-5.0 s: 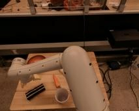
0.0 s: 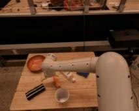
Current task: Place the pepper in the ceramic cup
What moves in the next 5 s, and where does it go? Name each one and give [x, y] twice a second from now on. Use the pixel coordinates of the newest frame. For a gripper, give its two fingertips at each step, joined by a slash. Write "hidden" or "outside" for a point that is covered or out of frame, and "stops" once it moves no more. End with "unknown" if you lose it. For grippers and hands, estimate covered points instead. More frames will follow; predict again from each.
robot's right gripper: [55, 77]/[41, 81] [56, 78]/[42, 82] [57, 78]/[43, 82] [58, 78]/[44, 82] stops

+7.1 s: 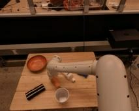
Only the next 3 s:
orange pepper: [56, 82] [56, 81] [57, 81] [57, 80] [58, 80] [58, 79] [59, 79]
robot's right gripper: [53, 78]/[48, 80] [51, 79]/[50, 79] [51, 78]/[50, 79] [52, 76]/[51, 76] [53, 74]/[52, 74] [55, 73]/[54, 73] [56, 73]/[55, 74]

